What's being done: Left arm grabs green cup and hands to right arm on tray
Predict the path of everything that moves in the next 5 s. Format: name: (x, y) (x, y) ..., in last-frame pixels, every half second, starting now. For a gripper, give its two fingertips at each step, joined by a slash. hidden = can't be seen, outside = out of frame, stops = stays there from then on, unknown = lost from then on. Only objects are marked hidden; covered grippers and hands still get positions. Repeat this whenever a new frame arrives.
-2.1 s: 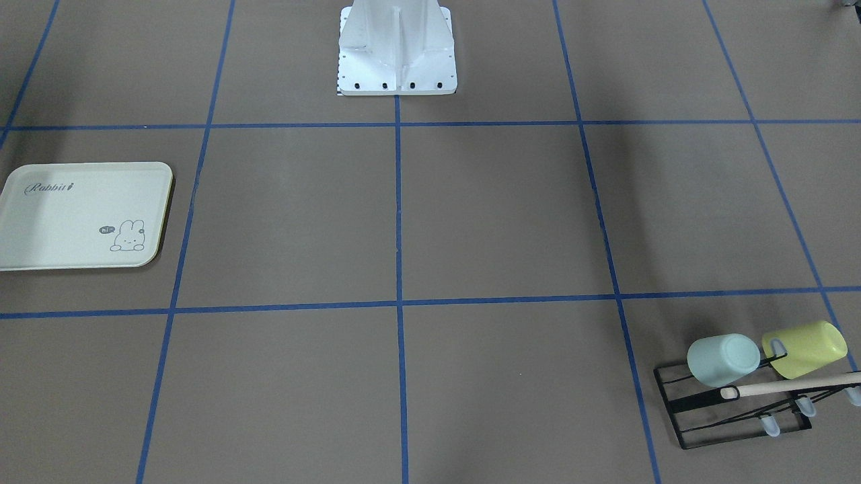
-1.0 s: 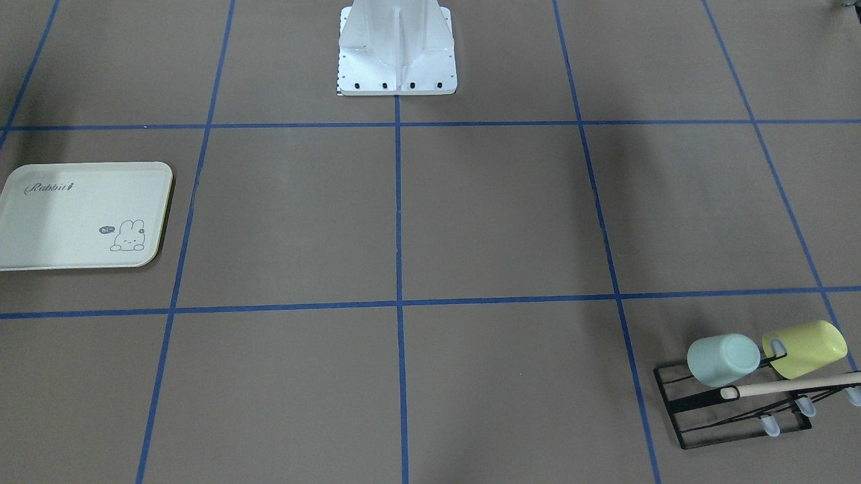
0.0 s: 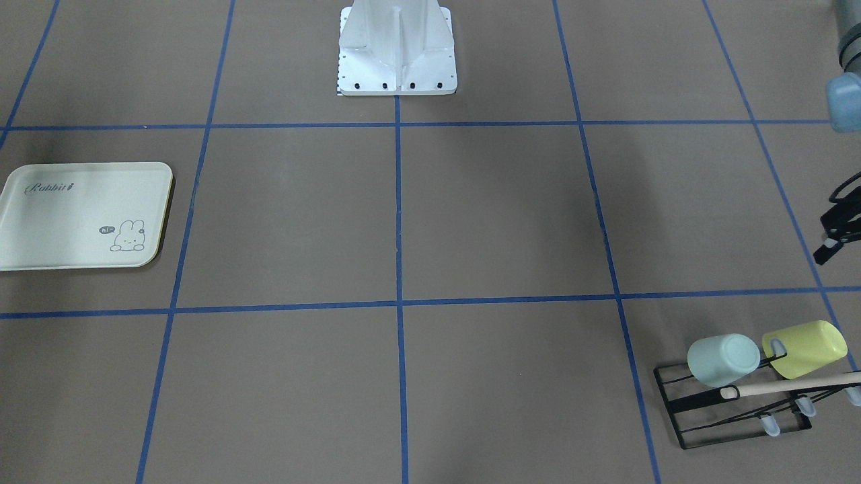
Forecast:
pale green cup: (724, 359) (724, 359) (724, 359) (724, 359) (724, 359) (723, 360) (725, 360) (730, 359) (735, 358) (752, 322) (763, 279)
robot's left gripper: outside/(817, 262) (785, 326)/(726, 302) (797, 365)/(733, 349) (769, 368)/(707, 351) (759, 364)/(699, 347) (759, 364)/(699, 348) (754, 363)/(701, 350) (749, 363)/(707, 352) (758, 364)/(714, 352) (796, 340)/(750, 328) (803, 281)/(753, 268)

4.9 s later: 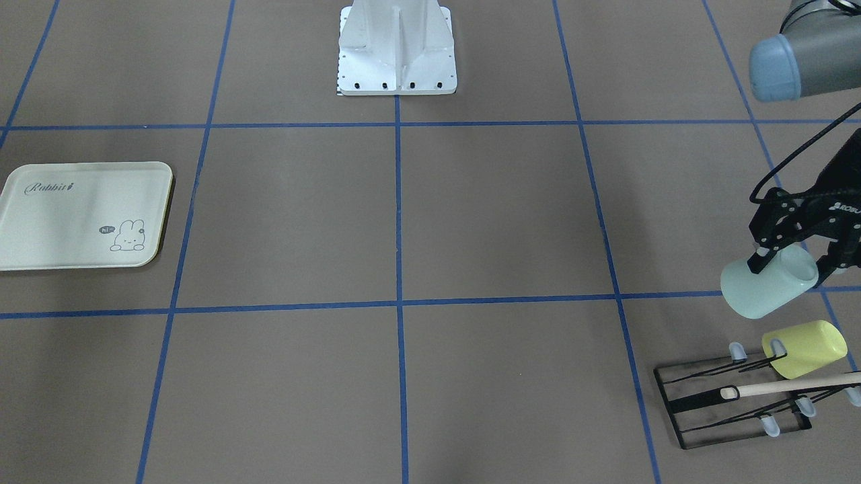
pale green cup: (770, 281) (711, 267) (650, 250) (565, 192) (488, 138) (453, 99) (417, 59) (398, 37) (386, 22) (384, 14) (378, 9)
robot's left gripper: (804, 286)/(754, 272) (779, 270)/(730, 257) (687, 255)/(644, 239) (595, 216)/(558, 193) (515, 148)/(483, 111) (472, 96)/(443, 50) (446, 77)/(418, 31) (422, 55)/(395, 6) (415, 47)/outside (412, 34)/outside (417, 34)/outside
robot's right gripper: outside (8, 245)/outside (101, 225)/(48, 254) (188, 179)/(151, 221) (265, 106)/(247, 166) (319, 9)/(326, 87) outside/(357, 42) outside/(363, 34) outside/(367, 25) outside/(371, 16) outside

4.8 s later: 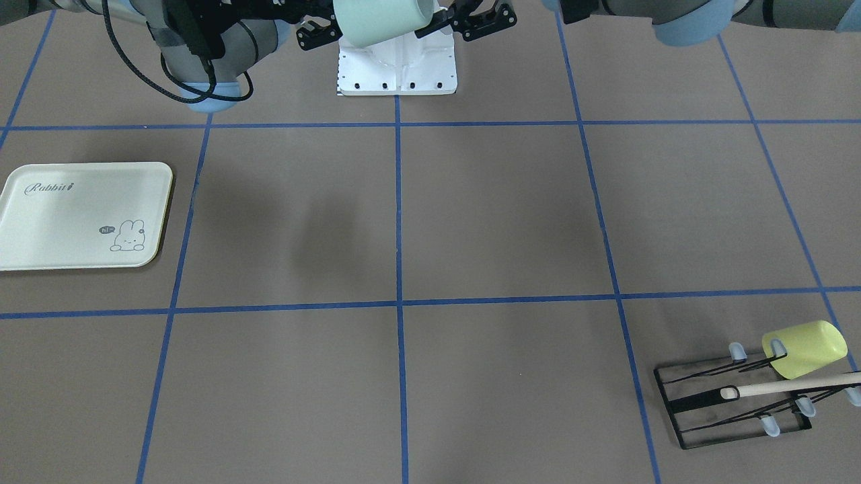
pale green cup: (383, 8) (369, 11) (350, 47) (323, 147) (225, 211) (131, 270) hidden hidden hidden (4, 207) (40, 207)
robot's left gripper: (413, 31)/outside (423, 42)/outside (429, 46)/outside (441, 92)/(402, 31) (494, 199)/(451, 164) (628, 265)/(575, 249) (804, 273)/(742, 260) outside/(860, 224) outside outside outside
robot's right gripper: outside/(372, 8) outside (353, 2)/(354, 5) (337, 128)/(336, 130) (280, 234)/(278, 235) (150, 269)/(148, 269) (22, 262)/(19, 262) outside outside (20, 205)/(17, 205) (79, 199)/(77, 200)

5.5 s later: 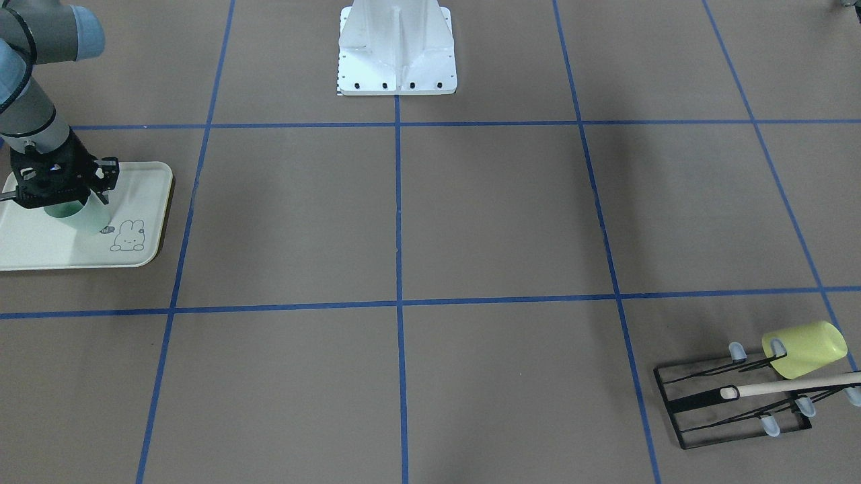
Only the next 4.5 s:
robot's right gripper: (99, 202)/(89, 203) (99, 193)/(43, 203) outside outside outside outside stops

